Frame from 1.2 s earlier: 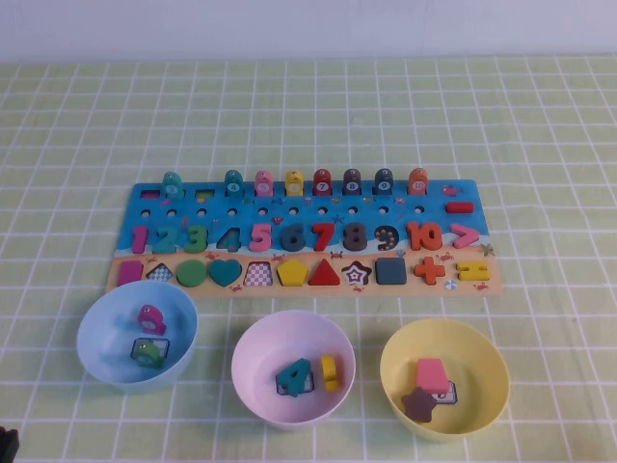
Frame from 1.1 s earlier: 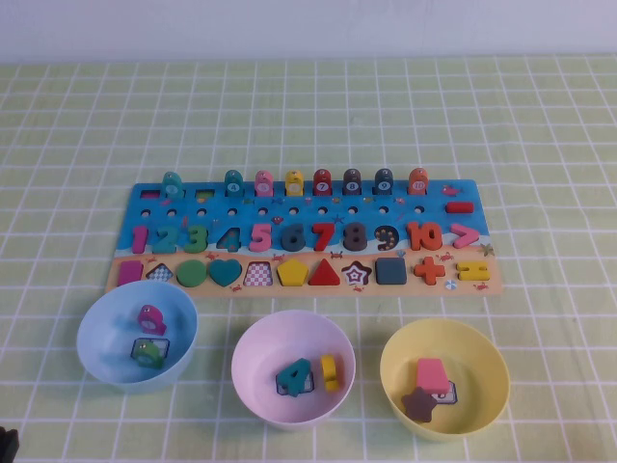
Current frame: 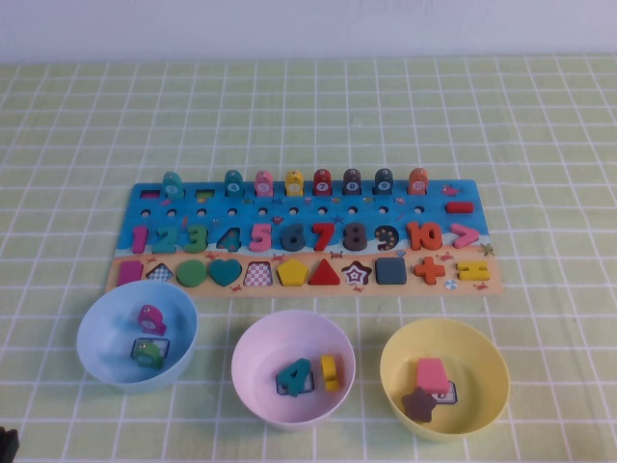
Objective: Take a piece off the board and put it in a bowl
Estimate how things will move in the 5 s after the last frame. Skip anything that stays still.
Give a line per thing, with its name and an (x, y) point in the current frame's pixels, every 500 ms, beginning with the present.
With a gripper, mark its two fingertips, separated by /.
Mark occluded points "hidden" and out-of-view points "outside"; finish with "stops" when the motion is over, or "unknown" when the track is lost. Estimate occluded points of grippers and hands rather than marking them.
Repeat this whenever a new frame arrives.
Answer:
orange plus-shaped piece: (429, 270) (429, 270) (429, 270) (429, 270) (429, 270) (429, 270) (429, 270) (429, 270) (429, 270) (429, 270) (436, 292)
robot's right gripper: outside outside outside outside outside (549, 186)/(549, 186) (474, 217)/(474, 217) (438, 275)/(463, 254) (417, 279)/(440, 262) (419, 277)/(435, 265) (420, 254)/(437, 242)

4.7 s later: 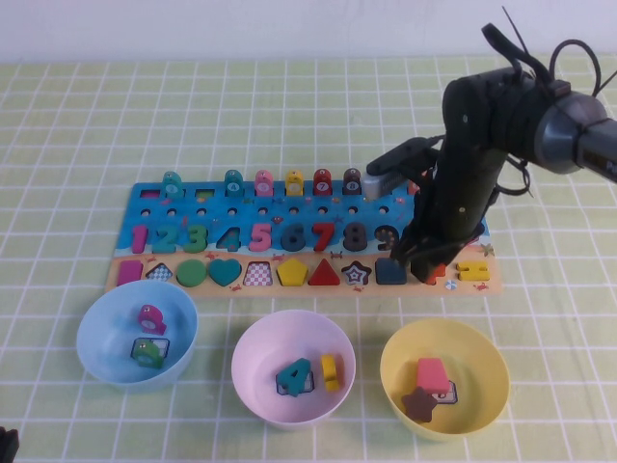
orange plus-shaped piece: (429, 270) (440, 307) hidden hidden (458, 409) stops
robot's right gripper: (420, 274)/(436, 262) (416, 254)/(434, 241) (457, 408)/(477, 390) (444, 402)/(466, 382) (451, 336)/(464, 326) (549, 331)/(549, 330) outside outside outside outside outside

